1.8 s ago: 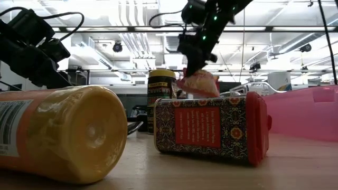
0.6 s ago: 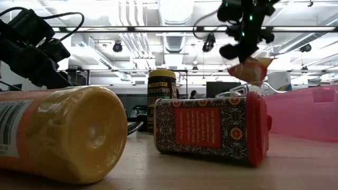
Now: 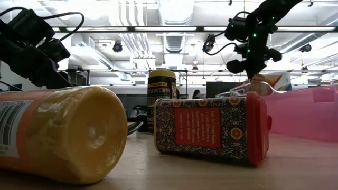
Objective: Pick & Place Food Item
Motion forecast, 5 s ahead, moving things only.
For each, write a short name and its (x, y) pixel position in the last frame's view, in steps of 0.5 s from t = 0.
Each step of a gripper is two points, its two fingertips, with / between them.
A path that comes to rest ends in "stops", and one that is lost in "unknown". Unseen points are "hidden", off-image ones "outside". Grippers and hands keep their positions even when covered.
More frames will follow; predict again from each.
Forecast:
red and yellow snack bag: (261, 87) (261, 91) stops
robot's right gripper: (249, 80)/(250, 80) (250, 82)/(252, 81) (245, 82)/(256, 78) (233, 75)/(248, 75) (207, 59)/(217, 65) (199, 43)/(202, 52) (195, 31)/(196, 42) (196, 37)/(205, 49) (199, 30)/(208, 45) (199, 51)/(212, 65) (191, 71)/(212, 80)

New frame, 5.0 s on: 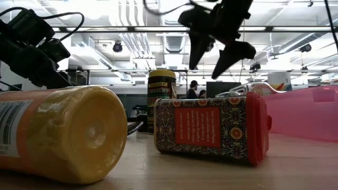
black seasoning jar with yellow lid: (162, 102) (162, 102) (161, 102) (160, 102) (160, 102) (160, 102) (160, 102) (160, 102) (160, 102) (160, 102) (154, 102)
robot's right gripper: (191, 71)/(212, 80) (194, 98)/(218, 102) (191, 115)/(217, 117) (194, 116)/(218, 117) (196, 116)/(219, 117) (198, 117)/(220, 118) (199, 117)/(220, 118) (199, 117)/(220, 118) (199, 117)/(220, 117) (195, 117)/(222, 118) (198, 125)/(227, 125)

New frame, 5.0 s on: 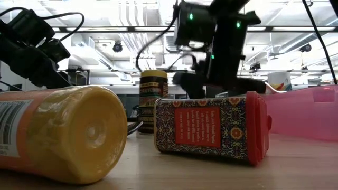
spice jar with brown lid: hidden hidden hidden hidden hidden (228, 96) (244, 70) (260, 45) (287, 56) (296, 74) (294, 91)
robot's right gripper: (198, 125)/(227, 125) (199, 129)/(228, 128) (200, 129)/(223, 128) (200, 129)/(222, 128) (199, 128)/(221, 128) (188, 99)/(209, 102) (206, 65)/(224, 68) (232, 50)/(249, 50) (260, 60)/(276, 58) (273, 77)/(290, 76) (271, 95)/(289, 93)

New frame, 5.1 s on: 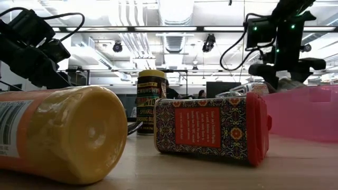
robot's right gripper: (272, 98)/(290, 96) (273, 112)/(291, 110) (268, 113)/(292, 110) (263, 106)/(287, 105) (238, 68)/(256, 79) (203, 40)/(211, 57) (171, 36)/(175, 50) (145, 54)/(153, 64) (139, 79)/(148, 86) (136, 78)/(147, 87) (140, 82)/(147, 86)

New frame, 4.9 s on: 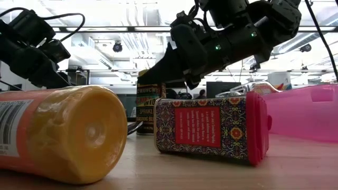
black seasoning jar with yellow lid: (151, 102) (152, 102) (169, 83) (200, 63) (242, 55) (260, 76) (263, 94) hidden hidden hidden hidden
robot's right gripper: (139, 81)/(146, 86) (140, 82)/(147, 86) (145, 69)/(153, 74) (193, 43)/(202, 49) (233, 45)/(243, 49) (246, 73)/(258, 75) (249, 95)/(262, 96) (244, 108)/(257, 107) (243, 110)/(259, 108) (242, 108)/(259, 107) (233, 74)/(248, 79)

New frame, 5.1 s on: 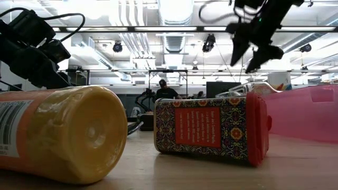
robot's right gripper: (231, 66)/(244, 73) (195, 55)/(207, 68) (156, 85)/(173, 94) (144, 101)/(166, 106) (135, 101)/(161, 108) (134, 113)/(160, 117) (147, 123)/(172, 123) (148, 123)/(173, 124) (154, 124)/(170, 124) stops

